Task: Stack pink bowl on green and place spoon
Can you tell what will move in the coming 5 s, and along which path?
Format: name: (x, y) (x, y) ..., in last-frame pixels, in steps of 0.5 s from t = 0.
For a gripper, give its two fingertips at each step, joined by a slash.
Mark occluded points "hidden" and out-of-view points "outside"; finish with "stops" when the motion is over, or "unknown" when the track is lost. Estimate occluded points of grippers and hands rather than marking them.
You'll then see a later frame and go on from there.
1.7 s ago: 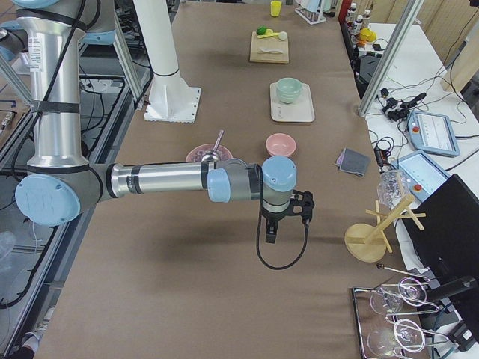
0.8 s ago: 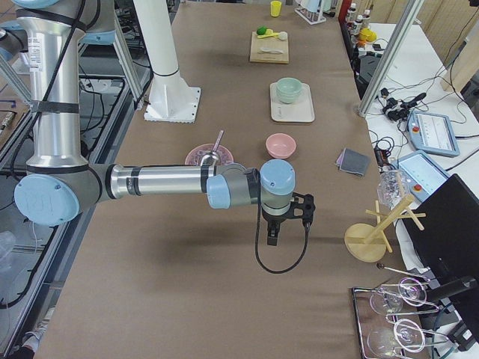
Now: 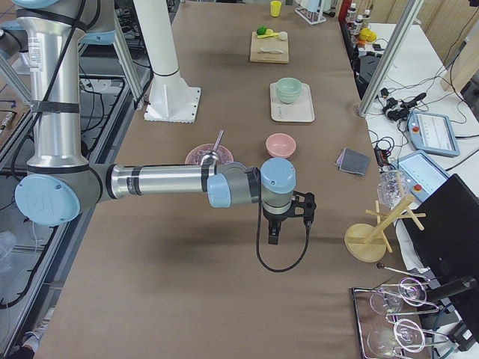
robot's left gripper: outside outside outside outside outside outside outside outside outside (289, 6)/(287, 12) (291, 15)/(291, 20)
robot's right gripper: (277, 213)/(274, 238) (276, 212)/(274, 238) (275, 212)/(273, 238) (276, 212)/(274, 237) (276, 211)/(275, 237) (277, 211)/(275, 236) (276, 210)/(275, 235) (279, 207)/(278, 233) (293, 189)/(295, 213) (304, 169)/(310, 190) (302, 151)/(306, 170)

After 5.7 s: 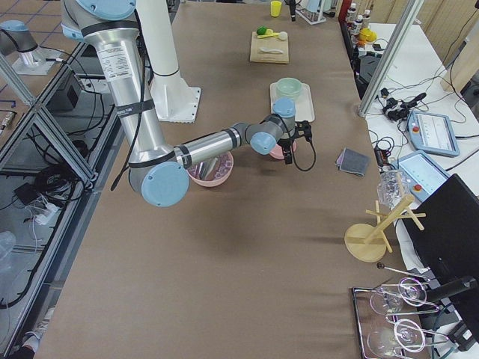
small pink bowl: (281, 147) (286, 143) (290, 140) (294, 136) (302, 119) (306, 109) (305, 105) (305, 100) stops
robot's left gripper: (292, 16)/(292, 22) (292, 16)/(292, 22) (292, 16)/(292, 22) (290, 23)/(289, 29) (284, 34)/(283, 41) (278, 43)/(277, 51) (276, 49)/(275, 54) (275, 50)/(274, 54) stops
robot's right gripper: (284, 146)/(288, 163) (277, 150)/(280, 165) (282, 156)/(283, 158) (296, 143)/(296, 143) (303, 124)/(303, 124) (304, 114)/(304, 114) (303, 111)/(302, 112) stops

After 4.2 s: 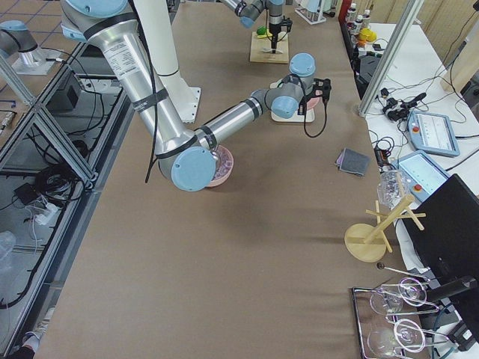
small pink bowl: (305, 99) (304, 98) (304, 97) (301, 91) (296, 84) (293, 78) (291, 77) (289, 76) (289, 77) (288, 80) (288, 82)
white spoon: (272, 50) (272, 49) (272, 48) (276, 42) (282, 36) (286, 31) (286, 31) (286, 31) (288, 37) (290, 44) (292, 52)
robot's left gripper: (274, 50)/(273, 54) (274, 52)/(274, 53) (274, 49)/(274, 51) (283, 36)/(283, 38) (287, 32)/(287, 33) (288, 32)/(288, 33) (288, 32)/(288, 33) (288, 32)/(288, 33) (288, 32)/(288, 33) (290, 33)/(290, 34) (292, 51)/(293, 51)
robot's right gripper: (302, 110)/(302, 110) (302, 110)/(302, 111) (301, 107)/(301, 108) (296, 96)/(296, 97) (291, 87)/(291, 88) (291, 90)/(290, 90) (288, 88)/(288, 89) (285, 87)/(285, 88) (286, 85)/(285, 92) (289, 78)/(285, 94) (292, 81)/(289, 97)

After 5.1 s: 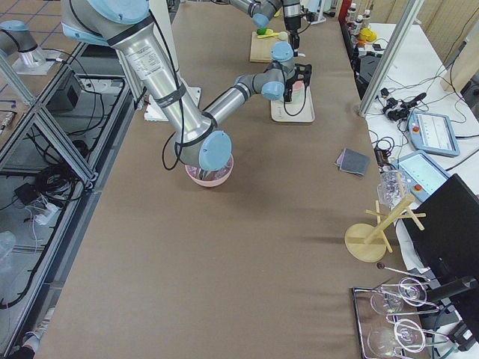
white spoon: (293, 54) hidden hidden hidden hidden hidden (297, 84) stops
robot's left gripper: (295, 58)/(295, 58) (300, 77)/(301, 77) (298, 79)/(299, 79) (294, 71)/(297, 73) (296, 46)/(296, 52) (297, 16)/(294, 23) (293, 4)/(292, 11) outside/(286, 4) outside stops
robot's right gripper: (293, 84)/(290, 101) (295, 96)/(294, 114) (295, 98)/(295, 116) (296, 99)/(296, 117) (298, 116)/(300, 133) (299, 159)/(305, 179) (296, 203)/(303, 227) (293, 220)/(296, 246) (281, 208)/(282, 234) (273, 208)/(272, 234) (274, 207)/(273, 233)

